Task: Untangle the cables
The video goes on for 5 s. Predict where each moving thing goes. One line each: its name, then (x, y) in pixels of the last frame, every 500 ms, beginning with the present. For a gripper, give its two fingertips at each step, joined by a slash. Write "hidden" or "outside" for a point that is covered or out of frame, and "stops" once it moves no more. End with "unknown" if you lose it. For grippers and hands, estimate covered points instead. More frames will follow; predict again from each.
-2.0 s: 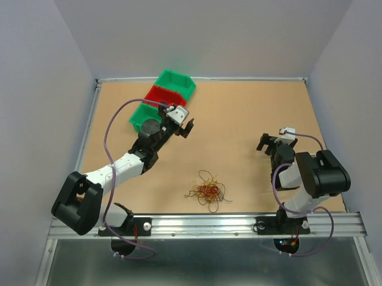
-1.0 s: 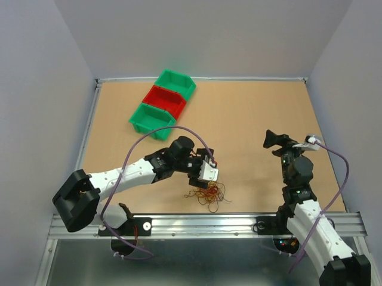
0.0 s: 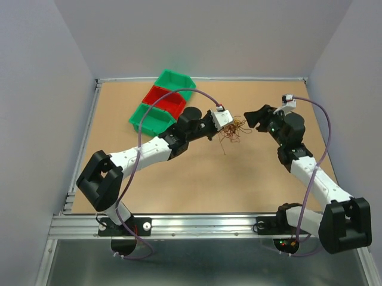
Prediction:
tangled bundle of thin cables: (233, 129) (222, 147) (221, 149) (219, 149) (217, 150) (216, 150) (215, 150) (219, 153) (215, 152) (225, 133) (232, 131)
thin yellow cable: (233, 128) (222, 145) (220, 146) (219, 146) (218, 146) (217, 147) (216, 145) (218, 149) (213, 146) (196, 89) (169, 87)
robot's left gripper: (225, 123)/(225, 123) (220, 134)/(220, 134) (218, 134)/(218, 134) (215, 129)/(217, 134) (211, 118)/(218, 131) (214, 123)/(220, 136) (216, 129)/(218, 132) (219, 134)/(219, 134) (223, 127)/(223, 127) (149, 42)/(149, 42) (87, 41)/(87, 41)
robot's right gripper: (245, 113)/(254, 115) (228, 133)/(238, 132) (223, 138)/(227, 136) (222, 142)/(222, 142) (223, 140)/(223, 140) (220, 142)/(220, 142) (221, 141)/(221, 141) (217, 143)/(227, 136) (211, 141)/(212, 141) (234, 117)/(234, 117) (241, 121)/(242, 122)

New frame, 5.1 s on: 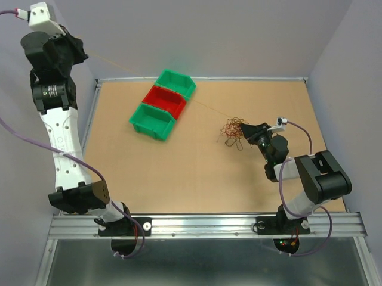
tangled bundle of thin cables: (233, 131) (196, 124) (184, 125) (184, 126) (184, 129) (217, 132) (235, 134) stops
thin yellow cable: (166, 86) (137, 87) (158, 99) (161, 92) (145, 69) (111, 100) (113, 115) (146, 122) (164, 128) (154, 134) (158, 145)
robot's left gripper: (78, 39)/(78, 39) (101, 28)/(101, 28) (163, 36)/(163, 36) (165, 28)/(165, 28) outside outside (121, 23)/(121, 23) (179, 62)/(179, 62) (198, 96)/(198, 96) (186, 98)/(186, 98) (174, 91)/(174, 91)
robot's right gripper: (243, 124)/(244, 125) (253, 131)/(264, 139) (194, 136)/(204, 121) (156, 115)/(165, 97) (153, 109)/(153, 109) (247, 132)/(247, 132) (231, 125)/(243, 127) (190, 119)/(199, 107) (167, 130)/(175, 115) (152, 117)/(160, 102) (139, 122)/(144, 105)

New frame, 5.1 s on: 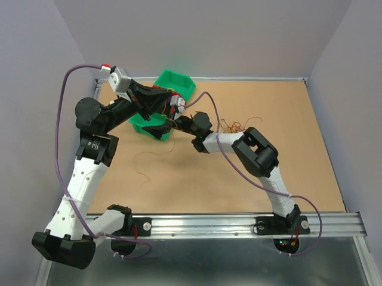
thin yellow cable: (160, 147) (165, 147) (166, 147) (170, 145) (185, 136) (200, 126) (204, 126) (207, 127) (208, 131) (204, 136) (203, 137)
robot's left gripper: (172, 91)/(172, 91) (168, 96)/(168, 96) (170, 95)/(170, 95) (162, 88)/(162, 88) (169, 86)/(169, 86) (195, 108)/(195, 108) (203, 116)/(204, 120) (178, 98)/(191, 112) (198, 115)/(204, 133) (209, 120)/(213, 139) (208, 115)/(214, 133)
robot's right gripper: (142, 125)/(148, 108) (198, 95)/(216, 90) (184, 141)/(191, 123) (170, 140)/(170, 140) (195, 125)/(195, 125) (249, 123)/(249, 123) (225, 101)/(225, 101) (210, 109)/(210, 109) (202, 112)/(202, 112) (196, 116)/(196, 116) (195, 116)/(195, 116)

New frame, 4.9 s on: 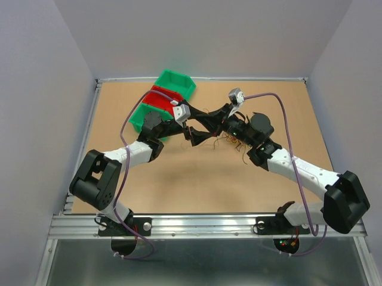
thin yellow cable: (203, 136) (202, 142) (202, 136) (203, 135) (201, 130) (196, 122) (193, 118) (186, 112) (186, 112) (188, 126) (186, 117)
robot's left gripper: (208, 115)/(214, 133) (211, 121)/(214, 139) (218, 130)/(217, 150) (222, 132)/(221, 153) (222, 142)/(222, 142) (209, 130)/(209, 130) (198, 115)/(198, 115) (185, 108)/(185, 108) (181, 101)/(181, 101) stops
robot's right gripper: (195, 116)/(195, 116) (194, 120)/(194, 120) (194, 122)/(194, 122) (196, 122)/(196, 122) (198, 121)/(198, 121) (201, 115)/(201, 115) (214, 118)/(214, 118) (205, 115)/(205, 115) (222, 115)/(222, 115) (207, 117)/(216, 114) (198, 129)/(206, 122)

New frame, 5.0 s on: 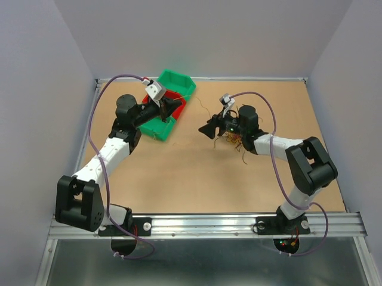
thin yellow cable: (186, 117) (186, 116) (196, 109) (197, 116) (197, 131) (195, 132) (197, 130) (197, 132) (189, 128) (178, 120) (173, 110)
robot's left gripper: (182, 102)/(182, 102) (181, 102)/(181, 102) (186, 105)/(186, 105) (201, 121)/(201, 121) (202, 123)/(203, 125) (203, 125)/(203, 125) (205, 123)/(205, 123) (210, 137)/(210, 137) (193, 117)/(193, 117) (181, 107)/(181, 107) (172, 85)/(172, 85)
robot's right gripper: (199, 129)/(206, 122) (201, 127)/(207, 123) (199, 123)/(199, 123) (201, 121)/(201, 121) (202, 118)/(202, 118) (201, 118)/(201, 118) (207, 111)/(210, 110) (227, 110)/(233, 111) (218, 108)/(223, 109) (202, 107)/(206, 107) (173, 110)/(177, 109)

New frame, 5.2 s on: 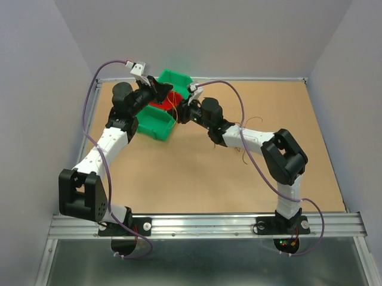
thin yellow cable: (173, 106) (169, 102) (162, 94) (162, 103) (161, 97) (159, 85) (155, 117) (152, 122) (149, 106) (160, 105) (165, 101)
robot's left gripper: (171, 84)/(171, 84) (155, 74)/(155, 74) (148, 76)/(148, 76) (153, 92)/(153, 92) (150, 79)/(150, 79) (148, 60)/(148, 60) (147, 109)/(147, 109) (144, 115)/(144, 115) (140, 96)/(140, 96) (153, 82)/(153, 82) (163, 92)/(163, 92)
robot's right gripper: (168, 113)/(171, 110) (164, 138)/(167, 133) (168, 139)/(175, 130) (179, 131)/(187, 123) (178, 130)/(186, 122) (177, 130)/(185, 123) (177, 130)/(185, 123) (175, 129)/(182, 123) (171, 128)/(178, 123) (172, 127)/(178, 122) (176, 124)/(182, 120)

